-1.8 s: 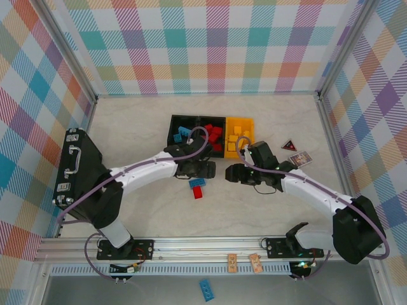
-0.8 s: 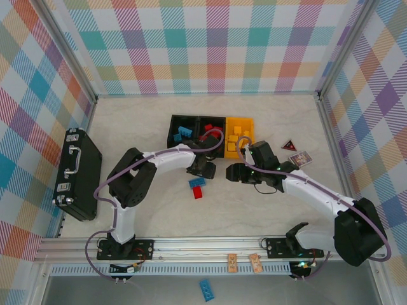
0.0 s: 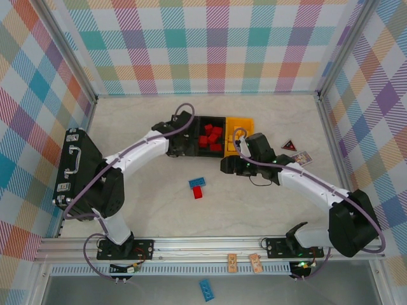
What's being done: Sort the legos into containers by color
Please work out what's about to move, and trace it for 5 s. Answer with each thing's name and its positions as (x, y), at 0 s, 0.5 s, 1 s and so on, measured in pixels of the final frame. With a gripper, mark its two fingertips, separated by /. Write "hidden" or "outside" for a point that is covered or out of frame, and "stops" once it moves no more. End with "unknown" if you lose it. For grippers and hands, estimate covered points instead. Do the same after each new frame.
robot's left gripper: (178, 150)/(191, 150) (176, 128)/(189, 127) (179, 122)/(192, 121) (177, 122)/(192, 121) (172, 132)/(188, 130) (179, 167)/(197, 165) (185, 182)/(206, 177) (191, 184)/(206, 181) (188, 178)/(201, 176) (173, 149)/(186, 146) (172, 134)/(185, 133)
robot's right gripper: (221, 167)/(231, 168) (219, 165)/(229, 167) (219, 166)/(229, 167) (219, 166)/(229, 167) (219, 165)/(229, 167) (221, 168)/(232, 169) (227, 181)/(237, 182) (229, 186)/(239, 187) (228, 184)/(238, 186) (223, 177)/(233, 178) (221, 177)/(231, 179)

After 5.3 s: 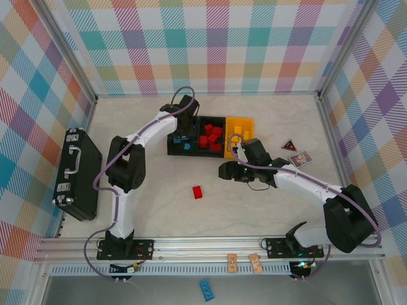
robot's left gripper: (174, 136)/(186, 134) (173, 137)/(188, 135) (175, 137)/(191, 135) (172, 156)/(189, 154) (161, 180)/(176, 176) (153, 194)/(168, 187) (154, 195)/(168, 187) (157, 193)/(171, 186) (164, 190)/(177, 183) (168, 187)/(182, 181) (170, 188)/(184, 182)
robot's right gripper: (219, 174)/(229, 175) (216, 167)/(226, 168) (216, 167)/(226, 168) (217, 172)/(227, 172) (205, 184)/(215, 183) (192, 193)/(202, 190) (195, 197)/(202, 195) (197, 193)/(203, 191) (207, 163)/(213, 162) (208, 139)/(214, 138) (208, 137)/(217, 137)

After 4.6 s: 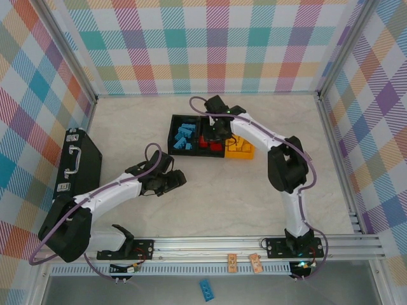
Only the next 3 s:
robot's left gripper: (169, 188)/(182, 181) (170, 188)/(184, 182) (170, 186)/(184, 179) (163, 163)/(183, 154) (133, 145)/(155, 137) (120, 152)/(142, 147) (123, 154)/(144, 149)
robot's right gripper: (208, 138)/(214, 138) (208, 137)/(217, 137) (212, 137)/(224, 136) (225, 139)/(247, 138) (269, 141)/(293, 145) (284, 149)/(306, 154) (272, 146)/(294, 148)

